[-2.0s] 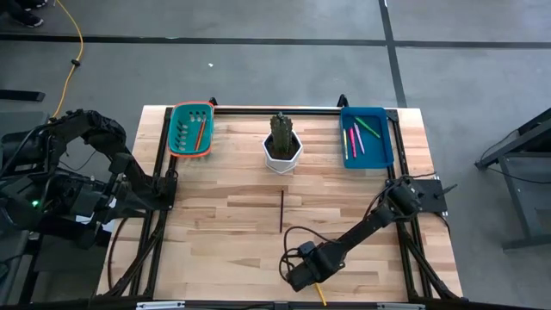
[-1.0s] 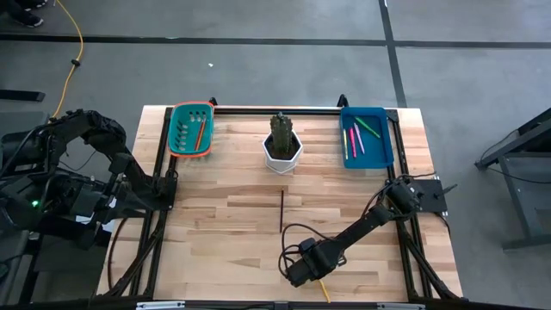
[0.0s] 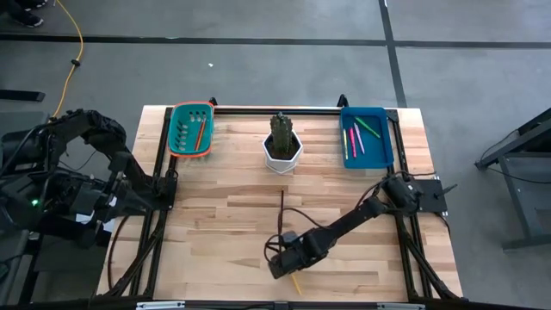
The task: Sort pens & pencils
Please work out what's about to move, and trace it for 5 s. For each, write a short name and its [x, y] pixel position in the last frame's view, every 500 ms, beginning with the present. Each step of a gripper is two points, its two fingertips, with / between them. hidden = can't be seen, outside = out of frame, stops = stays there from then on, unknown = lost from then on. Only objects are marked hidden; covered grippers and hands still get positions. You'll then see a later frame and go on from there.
yellow pencil: [293, 272] [265, 258] [233, 232] [217, 203] [216, 184] [224, 177] [232, 176] [240, 175] [244, 175] stops
robot's left gripper: [153, 210]/[152, 213] [154, 201]/[152, 205] [153, 172]/[152, 176] [153, 159]/[152, 163] [157, 160]/[156, 164] [171, 165]/[171, 168] [215, 181]/[215, 184] [239, 185]/[239, 188] [246, 182]/[246, 186] [246, 182]/[245, 186] [250, 180]/[249, 193]
robot's right gripper: [289, 266]/[290, 266] [263, 253]/[264, 253] [231, 228]/[232, 228] [214, 201]/[214, 200] [214, 179]/[215, 178] [225, 165]/[225, 164] [228, 176]/[228, 175] [242, 171]/[242, 170] [243, 175]/[244, 174] stops

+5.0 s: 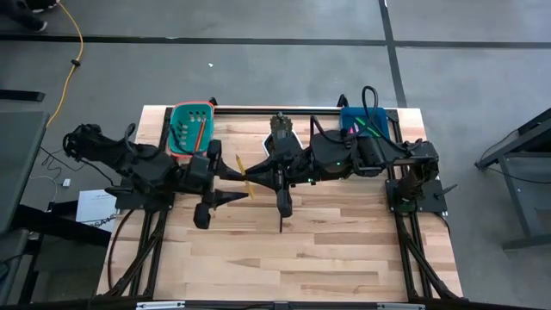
yellow pencil: [244, 177] [244, 177] [244, 177] [242, 177] [220, 159] [203, 148] [190, 141] [187, 138] stops
robot's left gripper: [251, 179]/[250, 192] [256, 183]/[255, 190] [256, 185]/[256, 188] [254, 180]/[254, 184] [225, 150]/[225, 152] [212, 138]/[212, 140] [199, 121]/[200, 121] [196, 114]/[196, 115] [203, 123]/[204, 123] [199, 117]/[200, 117] [198, 114]/[199, 115]
robot's right gripper: [244, 176]/[245, 175] [244, 177]/[245, 176] [244, 177]/[244, 175] [262, 171]/[262, 161] [281, 171]/[283, 161] [287, 172]/[289, 163] [290, 180]/[292, 171] [288, 191]/[290, 182] stops

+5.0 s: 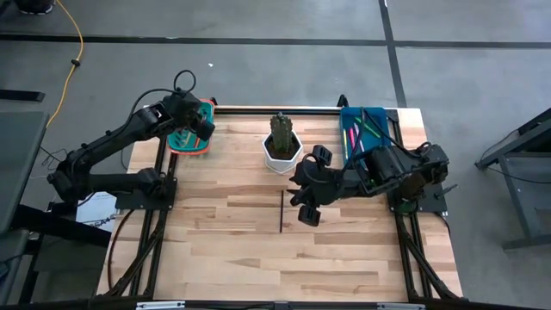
robot's left gripper: [198, 114]/[199, 115] [196, 118]/[196, 119] [193, 119]/[193, 119] [192, 120]/[195, 121] [231, 121]/[232, 123] [222, 146]/[222, 149] [217, 178]/[217, 181] [210, 192]/[210, 194] [213, 195]/[213, 197] [222, 179]/[222, 181] [237, 173]/[237, 175]
robot's right gripper: [289, 191]/[291, 182] [289, 190]/[291, 182] [289, 190]/[291, 181] [290, 193]/[292, 184] [290, 193]/[292, 184] [289, 201]/[290, 192] [282, 218]/[284, 211] [282, 218]/[284, 213] [287, 217]/[290, 212] [287, 227]/[289, 222] [300, 208]/[302, 203]

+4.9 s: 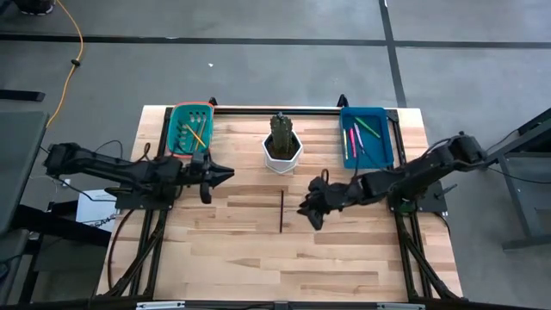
robot's left gripper: [235, 172]/[235, 174] [241, 173]/[242, 175] [243, 176]/[243, 178] [254, 175]/[255, 177] [258, 188]/[260, 189] [264, 198]/[266, 200] [273, 207]/[275, 208] [275, 213]/[277, 214] [278, 218]/[281, 219] stops
robot's right gripper: [296, 213]/[298, 208] [312, 196]/[314, 193] [307, 184]/[309, 181] [308, 183]/[310, 180] [312, 194]/[313, 190] [315, 196]/[316, 193] stops

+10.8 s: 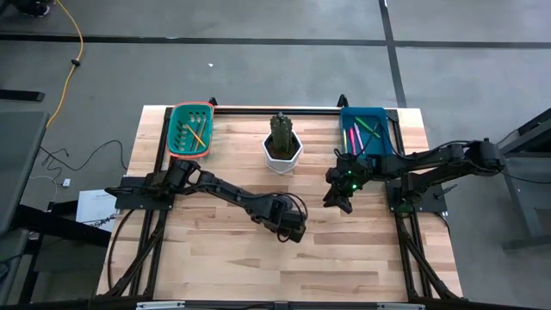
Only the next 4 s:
robot's left gripper: [279, 228]/[283, 231] [275, 227]/[279, 230] [260, 220]/[264, 222] [259, 219]/[263, 222] [260, 205]/[263, 208] [242, 187]/[245, 191] [220, 200]/[221, 202] [228, 223]/[229, 226] [251, 212]/[252, 215]

